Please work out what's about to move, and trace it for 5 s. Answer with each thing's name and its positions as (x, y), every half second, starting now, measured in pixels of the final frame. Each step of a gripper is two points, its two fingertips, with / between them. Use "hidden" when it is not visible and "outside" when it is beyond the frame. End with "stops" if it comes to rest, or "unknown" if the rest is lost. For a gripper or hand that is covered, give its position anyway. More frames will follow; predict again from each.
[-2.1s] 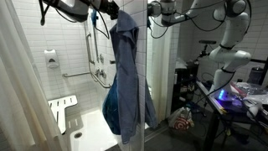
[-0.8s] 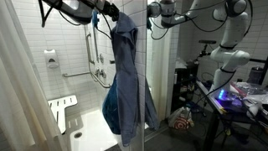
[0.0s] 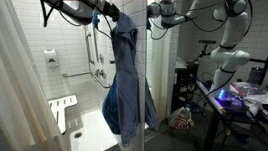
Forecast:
blue button-up shirt: (127, 78) (127, 64) (124, 51) (122, 46) (120, 48) (119, 50) (116, 53) (116, 60) (118, 64) (119, 65) (120, 69)
gripper: (125, 19)/(125, 19) (125, 5)/(124, 5) outside outside outside outside outside outside (109, 1)/(109, 1) (111, 1)/(111, 1) (114, 9)/(114, 8)

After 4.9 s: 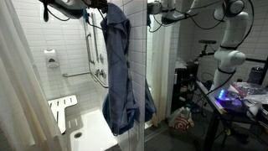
blue button-up shirt: (120, 68) (121, 72) (121, 75) (122, 78) (122, 80) (122, 81) (122, 81) (121, 70) (120, 60) (120, 60) (120, 64)
gripper: (113, 7)/(113, 7) (116, 15)/(116, 14) (120, 20)/(120, 19) (121, 20)/(121, 20) (122, 25)/(122, 24) (122, 26)/(122, 25) (122, 26)/(122, 25) (122, 17)/(122, 16) outside outside (123, 4)/(122, 3)

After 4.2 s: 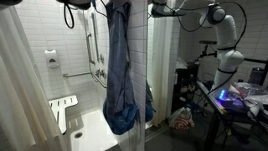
blue button-up shirt: (119, 58) (120, 62) (120, 66) (121, 70) (121, 73) (120, 79) (119, 82) (117, 84) (115, 87) (115, 87) (117, 87)
gripper: outside outside (123, 8)/(123, 7) (123, 11)/(123, 10) (121, 13)/(121, 12) (117, 21)/(117, 20) (106, 26)/(105, 26) (103, 31)/(103, 31) (100, 36)/(100, 37) (98, 38)/(97, 39) (106, 36)/(105, 36)

